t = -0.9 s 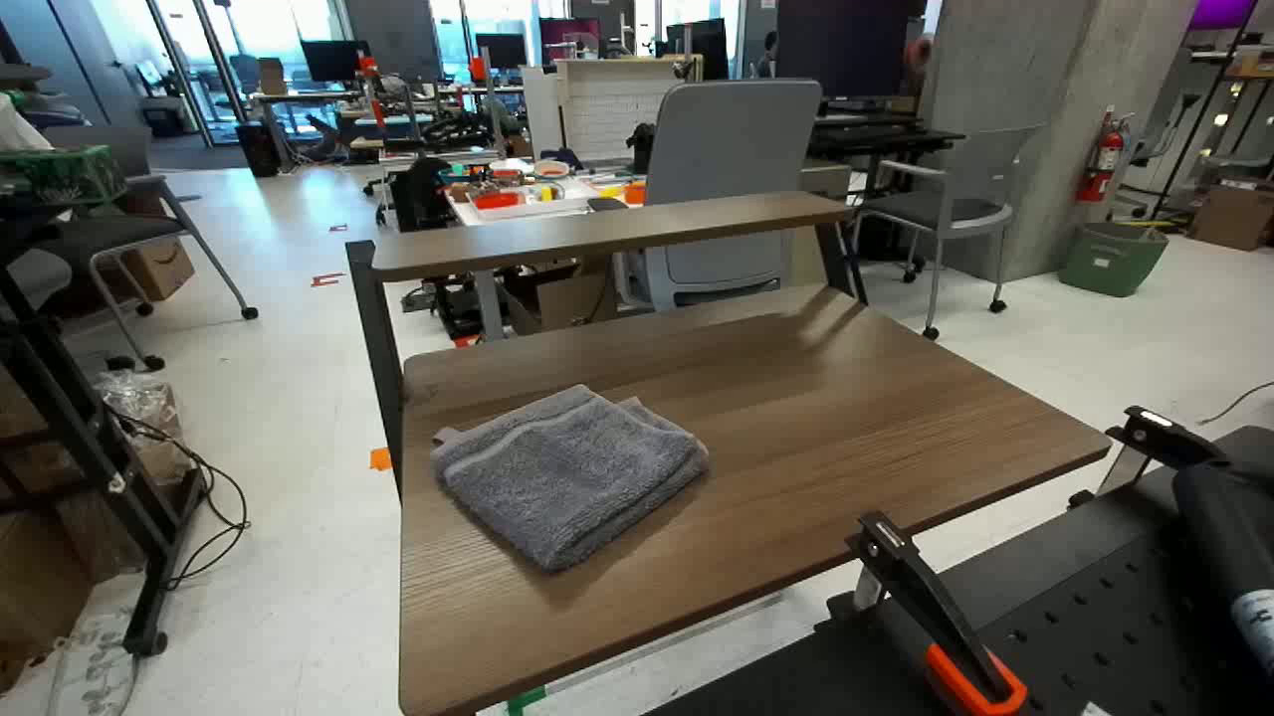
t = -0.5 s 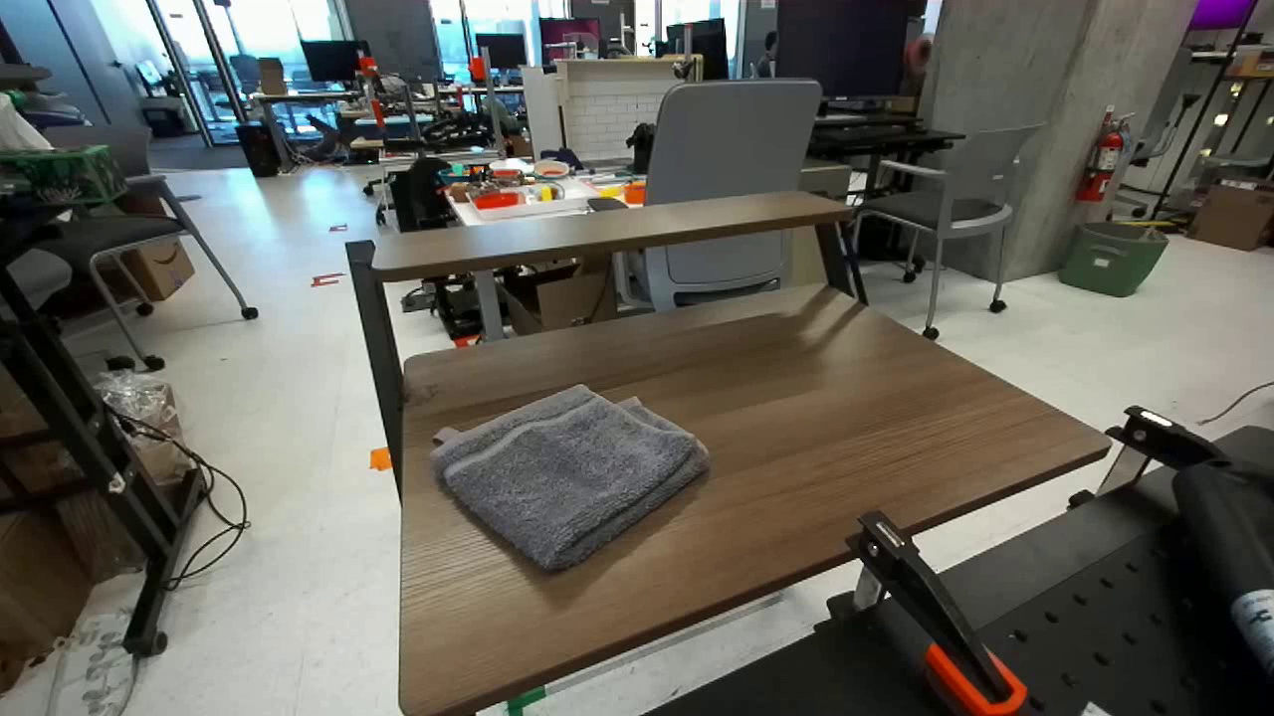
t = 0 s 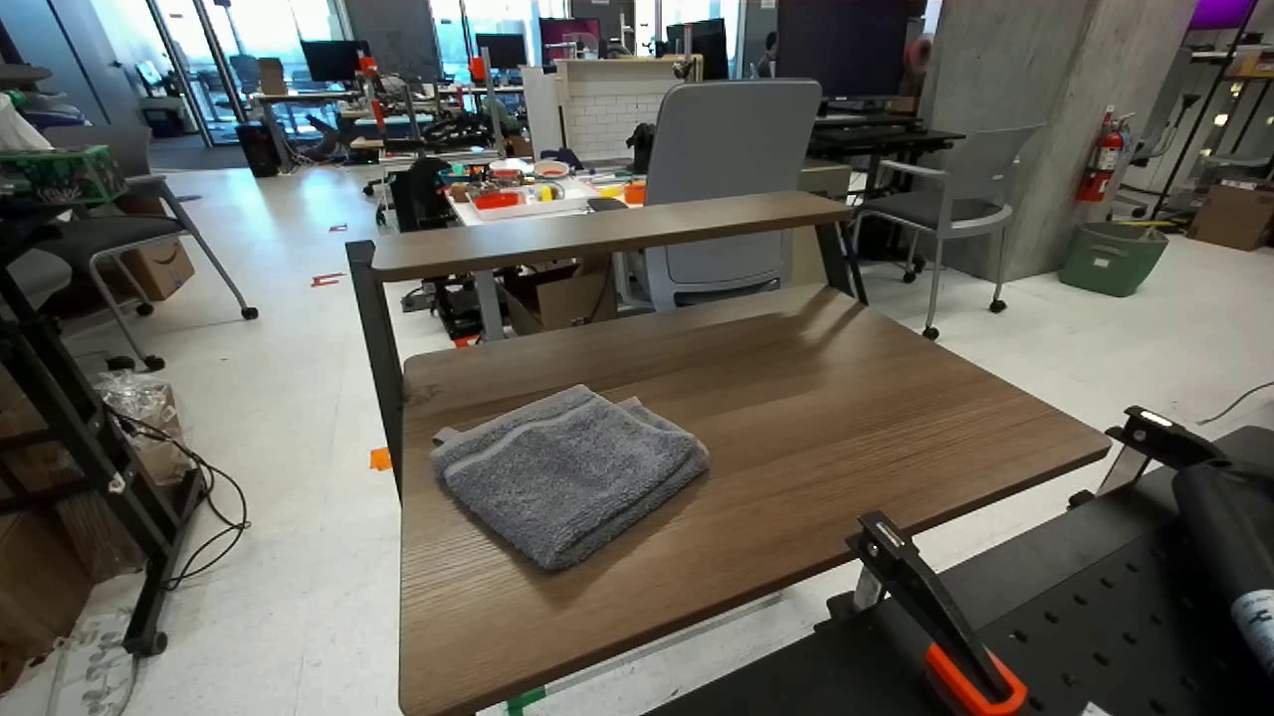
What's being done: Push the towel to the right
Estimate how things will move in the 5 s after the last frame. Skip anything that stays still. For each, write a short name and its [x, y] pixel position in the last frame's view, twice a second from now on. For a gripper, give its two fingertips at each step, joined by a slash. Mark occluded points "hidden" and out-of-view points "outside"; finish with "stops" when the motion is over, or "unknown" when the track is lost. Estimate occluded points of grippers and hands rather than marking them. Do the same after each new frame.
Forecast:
folded gray towel: [567, 473] [567, 473] [567, 473] [567, 473] [567, 473] [567, 473] [567, 473] [567, 473] [605, 453] [652, 429] [741, 409]
black Robotiq gripper: outside outside outside [585, 165]/[760, 164] [573, 337]/[718, 338] [559, 386]/[686, 393] [545, 436]/[653, 447] [537, 455]/[640, 469] [574, 440]/[669, 457] [621, 415]/[709, 436] [711, 394]/[792, 422]

